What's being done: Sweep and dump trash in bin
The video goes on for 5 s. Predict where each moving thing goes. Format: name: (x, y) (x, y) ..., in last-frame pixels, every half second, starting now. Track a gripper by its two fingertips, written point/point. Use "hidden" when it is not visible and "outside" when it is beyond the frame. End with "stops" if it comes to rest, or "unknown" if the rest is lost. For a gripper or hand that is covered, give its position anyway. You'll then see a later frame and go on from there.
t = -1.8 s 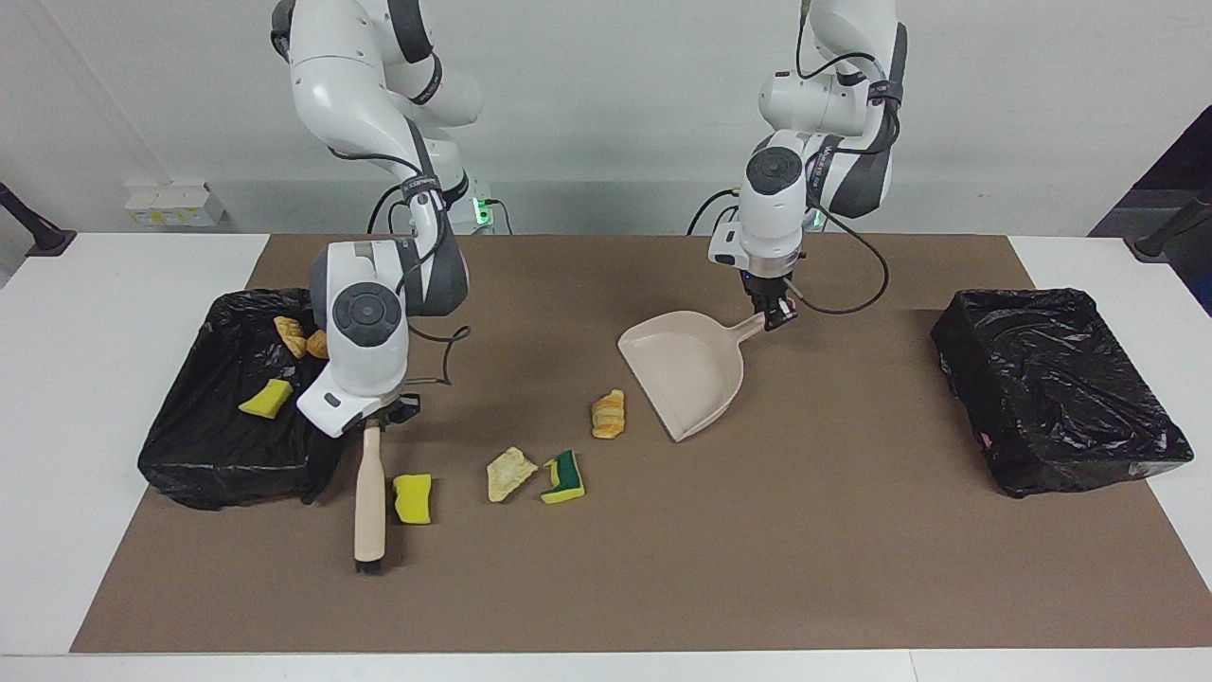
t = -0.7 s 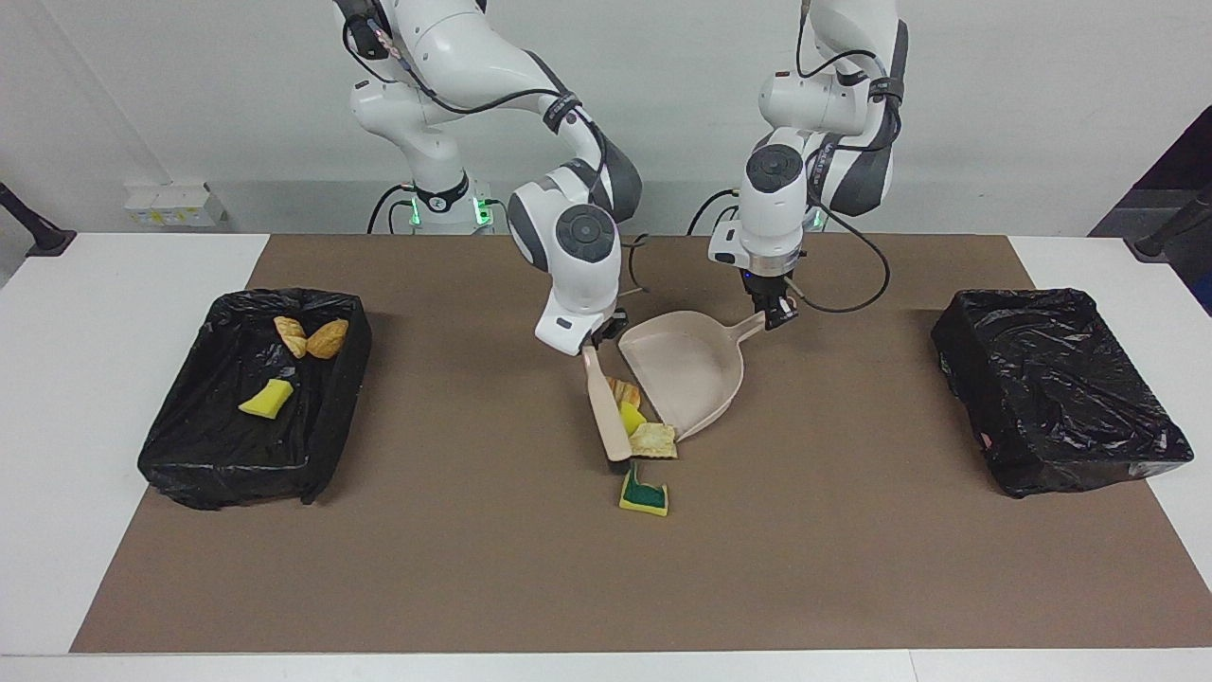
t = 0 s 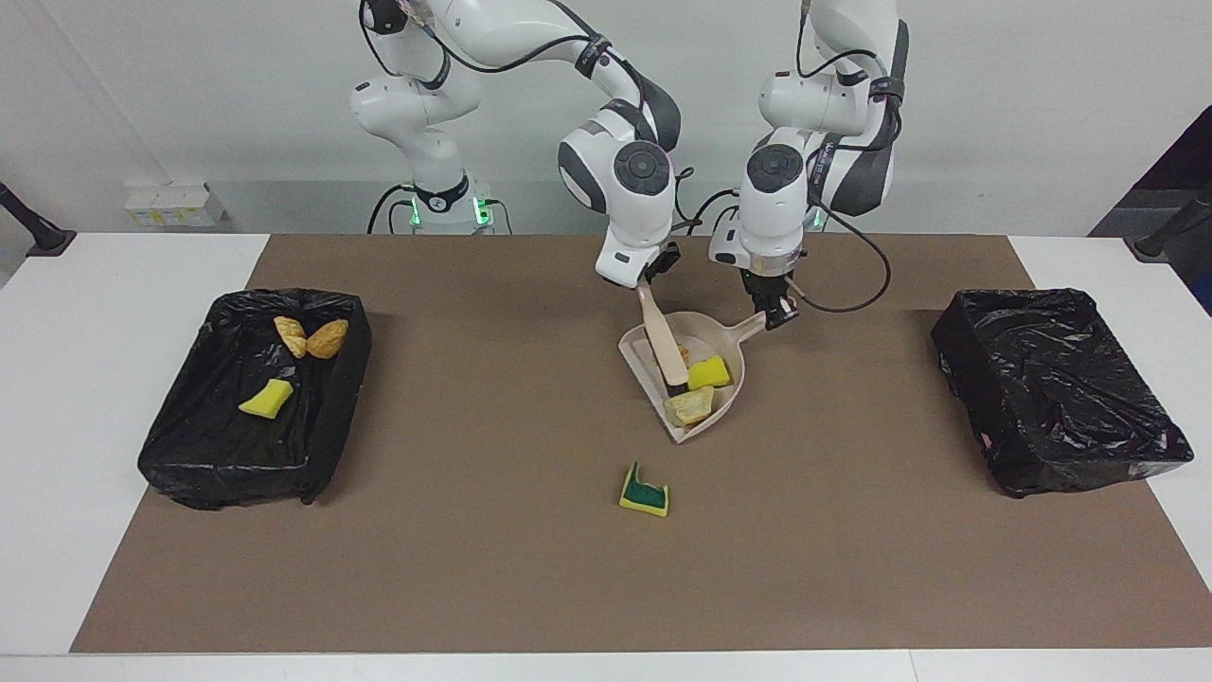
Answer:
beige hand brush: (661, 337) (625, 373) (595, 466) (600, 492) (606, 447) (621, 391) (629, 355) (616, 350) (603, 338) (616, 321) (629, 303)
beige dustpan: (687, 368) (687, 368) (693, 379) (693, 379) (693, 379) (694, 380) (695, 381) (696, 381) (716, 383) (809, 369) (905, 354)
yellow sponge piece: (708, 373) (706, 371) (712, 377) (712, 379) (712, 379) (710, 370) (708, 364) (710, 364) (726, 364) (817, 348) (910, 331)
pale bread chunk: (691, 405) (689, 404) (702, 415) (704, 417) (705, 417) (717, 408) (725, 402) (725, 402) (745, 404) (844, 390) (948, 376)
green and yellow sponge: (644, 493) (644, 493) (644, 493) (644, 493) (657, 474) (680, 429) (694, 399) (695, 399) (714, 400) (810, 387) (908, 372)
small croissant piece: (676, 354) (670, 352) (670, 365) (670, 367) (670, 368) (672, 366) (672, 366) (672, 366) (687, 366) (772, 352) (862, 337)
robot's left gripper: (761, 316)/(771, 328) (761, 316)/(771, 328) (752, 314)/(765, 324) (751, 313)/(764, 323) (751, 313)/(764, 323) (751, 313)/(764, 323) (751, 313)/(764, 323) (751, 313)/(764, 323) (767, 314)/(780, 323) (844, 285)/(860, 295) (950, 268)/(969, 278)
robot's right gripper: (632, 288)/(645, 284) (597, 321)/(611, 317) (555, 411)/(571, 406) (551, 444)/(565, 437) (558, 408)/(570, 400) (576, 347)/(586, 338) (585, 322)/(595, 313) (576, 317)/(587, 309) (560, 297)/(573, 291) (578, 280)/(591, 276) (608, 250)/(621, 249)

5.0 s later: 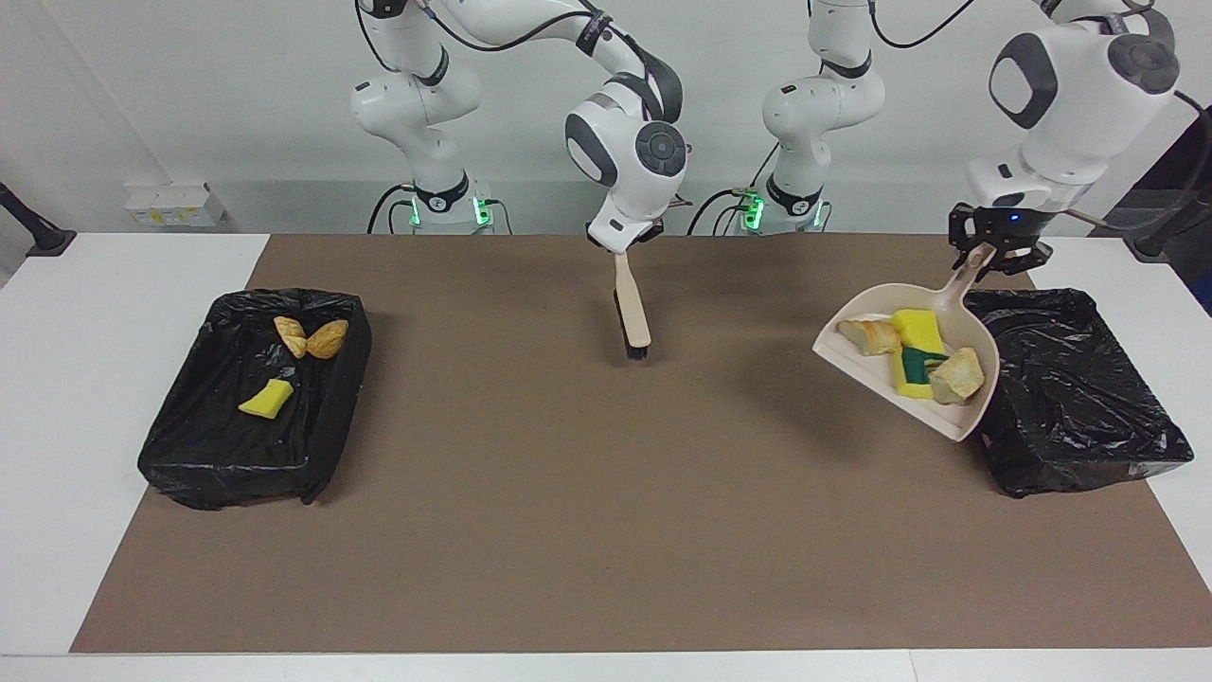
beige hand brush: (631, 301) (635, 279) (646, 277) stops
beige dustpan: (913, 352) (1041, 356) (1132, 363) (1174, 365) (1175, 359) (1178, 354) (1181, 353) (1173, 346) (1175, 338) (1140, 353) (1039, 383)
yellow sponge piece: (918, 330) (1041, 334) (1139, 340) (1182, 344) (1163, 340) (1134, 347) (1126, 348) (1099, 365) (1094, 373) hidden hidden
pale bread chunk: (956, 375) (1092, 379) (1186, 385) (1204, 393) (1162, 392) (1081, 436) stops
green and yellow sponge: (917, 371) (1043, 375) (1138, 382) (1170, 383) (1122, 374) (1070, 398) (1070, 398) (1070, 398) (1070, 398) hidden hidden
small croissant piece: (869, 335) (987, 340) (1079, 348) (1119, 351) (1099, 346) (1062, 371) (1062, 371) (1061, 371) (1062, 371) hidden hidden
robot's left gripper: (961, 266)/(980, 277) (1090, 267)/(1113, 276) (1195, 274)/outside outside outside outside outside outside outside outside (1105, 269)/(1133, 277)
robot's right gripper: (610, 249)/(623, 248) (626, 230)/(639, 231) (638, 235)/(651, 235) (637, 237)/(650, 237) (633, 251)/(659, 250) (598, 281)/(642, 283) (495, 325)/(545, 335) (368, 320)/(424, 335) (280, 286)/(342, 301) (248, 254)/(317, 267) (256, 258)/(326, 270)

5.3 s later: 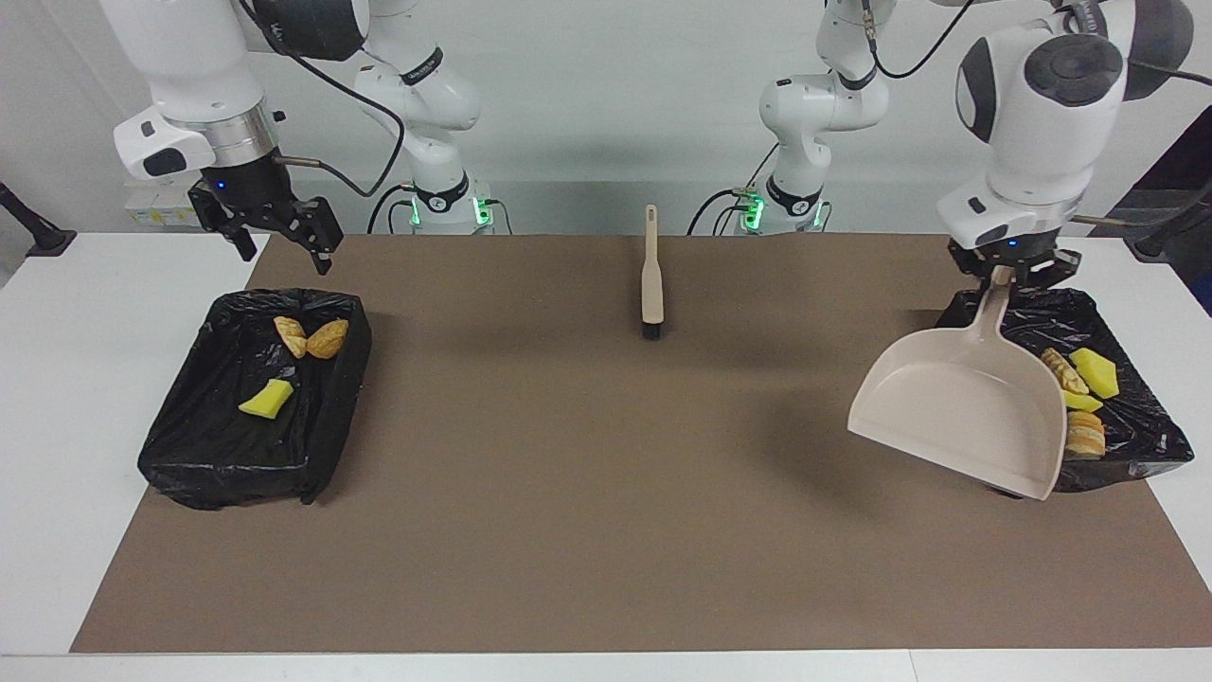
beige dustpan: (964, 400) (806, 413) (709, 440) (667, 456) (662, 464) stops
robot's left gripper: (989, 289)/(1014, 294) (800, 310)/(822, 312) (666, 352)/(685, 353) (652, 366)/(670, 367) (653, 379)/(670, 381) (648, 384)/(675, 386) (688, 389)/(742, 387) (810, 346)/(868, 347) (890, 309)/(951, 315) (923, 273)/(988, 278) (923, 229)/(990, 235)
robot's right gripper: (253, 257)/(322, 270) (262, 255)/(331, 267) (275, 249)/(344, 260) (278, 235)/(346, 246) stops

